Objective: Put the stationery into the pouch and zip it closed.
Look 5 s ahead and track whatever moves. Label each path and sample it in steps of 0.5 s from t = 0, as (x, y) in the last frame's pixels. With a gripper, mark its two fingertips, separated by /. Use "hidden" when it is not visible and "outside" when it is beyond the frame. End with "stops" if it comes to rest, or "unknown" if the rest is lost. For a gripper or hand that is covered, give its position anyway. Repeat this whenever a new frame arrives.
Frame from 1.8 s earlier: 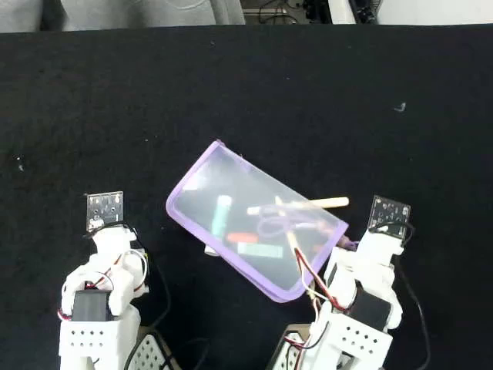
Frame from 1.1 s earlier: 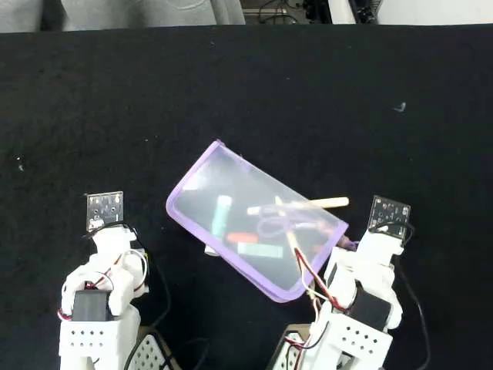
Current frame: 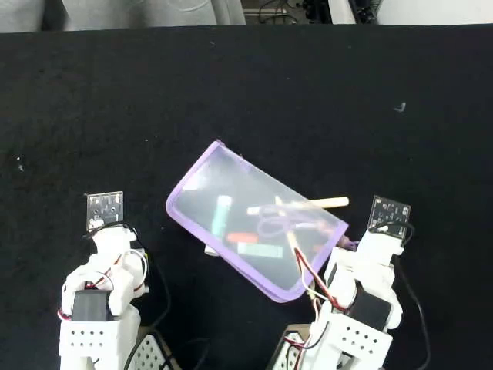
right gripper: (350, 250)/(359, 253) (350, 250)/(359, 253) (350, 250)/(359, 253) (350, 250)/(359, 253) (350, 250)/(359, 253) (350, 250)/(359, 253) (350, 250)/(359, 253) (349, 248)/(358, 251) (369, 208)/(380, 212) (421, 209)/(430, 215) (396, 217)/(404, 220)

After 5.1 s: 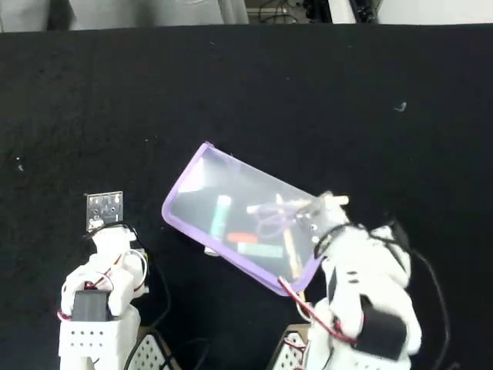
translucent purple zip pouch: (252, 217) (252, 217) (252, 217) (252, 217) (252, 217) (252, 217) (252, 217) (252, 217) (252, 217) (251, 216) (262, 199)
right gripper: (387, 218)/(394, 220) (340, 217)/(349, 215) (299, 186)/(310, 183) (265, 209)/(273, 201) (236, 238)/(237, 221) (212, 274)/(200, 244) (220, 278)/(212, 254) (220, 266)/(215, 236) (224, 250)/(225, 212) (221, 248)/(216, 219) (223, 219)/(222, 195)

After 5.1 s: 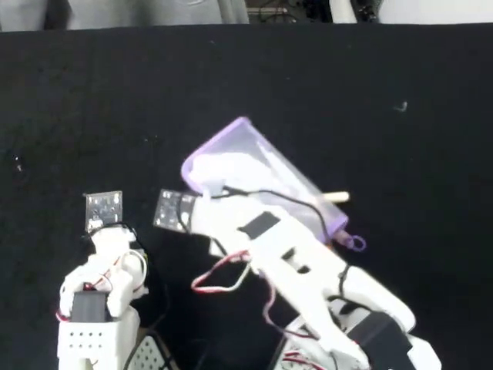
translucent purple zip pouch: (265, 194) (267, 187) (267, 185) (267, 185) (267, 185) (265, 184) (260, 182) (250, 172) (245, 163) (250, 166) (256, 169)
purple-handled scissors: hidden (287, 219) (287, 219) (287, 219) (287, 219) (286, 217) (285, 214) (284, 203) (289, 195) (291, 198) (293, 202)
right gripper: (223, 212)/(224, 188) (237, 166)/(248, 136) (254, 150)/(266, 126) (302, 220)/(313, 199) (312, 228)/(327, 203) (307, 226)/(323, 204) (303, 220)/(317, 204) (303, 206)/(312, 197) (309, 200)/(317, 192) (312, 205)/(320, 197) (316, 210)/(324, 202)

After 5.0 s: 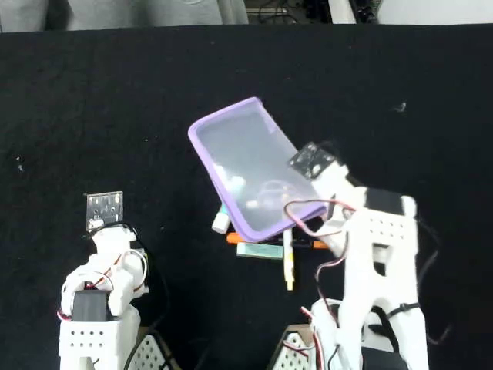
translucent purple zip pouch: (256, 169) (255, 169) (251, 161) (241, 141) (237, 134) (256, 150) (294, 171) (294, 171) (293, 171) (286, 171) (277, 169)
purple-handled scissors: (293, 202) (292, 201) (293, 183) (297, 144) (301, 127) (317, 127) hidden hidden (360, 177) (357, 177) (349, 177)
yellow pen: (288, 237) (285, 237) (283, 237) (283, 237) (283, 237) (286, 239) (299, 244) (299, 244) (298, 244) (295, 244) (290, 243)
right gripper: (316, 210)/(324, 202) (314, 209)/(321, 201) (309, 190)/(316, 184) (298, 148)/(306, 142) (295, 127)/(304, 121) (327, 135)/(335, 130) (359, 155)/(367, 150) (362, 177)/(370, 172) (363, 195)/(370, 190) (353, 199)/(360, 194) (341, 201)/(348, 197)

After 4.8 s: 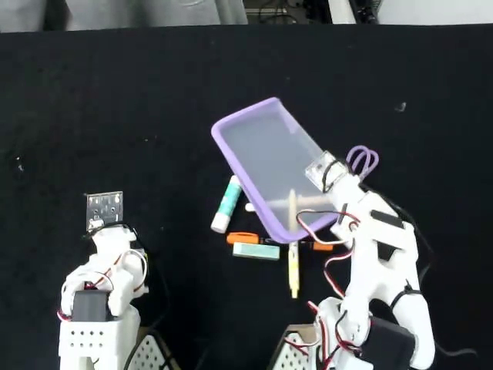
translucent purple zip pouch: (283, 170) (271, 168) (273, 163) (281, 156) (288, 150) (335, 134) (417, 111) (399, 129) (374, 150) (358, 162) (350, 164)
purple-handled scissors: (355, 177) (343, 178) (350, 159) (363, 131) (377, 104) (421, 37) hidden hidden (330, 123) (324, 127) (314, 134)
right gripper: (347, 200)/(354, 197) (334, 201)/(341, 197) (341, 184)/(348, 181) (355, 162)/(362, 158) (369, 139)/(376, 135) (403, 85)/(412, 82) outside outside (333, 146)/(340, 141) (325, 153)/(333, 148) (312, 165)/(319, 160)

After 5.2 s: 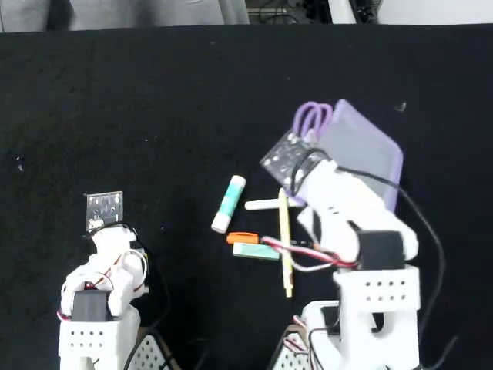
translucent purple zip pouch: (347, 166) (312, 181) (296, 189) (294, 190) (295, 189) stops
purple-handled scissors: (310, 137) (250, 156) (227, 163) (233, 166) (236, 165) (240, 163) stops
left gripper: (112, 248)/(122, 248) (112, 248)/(122, 248) (139, 224)/(150, 226) (179, 218)/(187, 224) (174, 200)/(218, 221) (181, 192)/(228, 211) (194, 192)/(238, 216) (197, 190)/(240, 214) (202, 195)/(237, 215) (206, 200)/(233, 215) (210, 203)/(230, 216)
right gripper: (305, 171)/(313, 166) (252, 186)/(259, 180) (235, 188)/(241, 182) (236, 190)/(243, 184) (238, 189)/(245, 183) stops

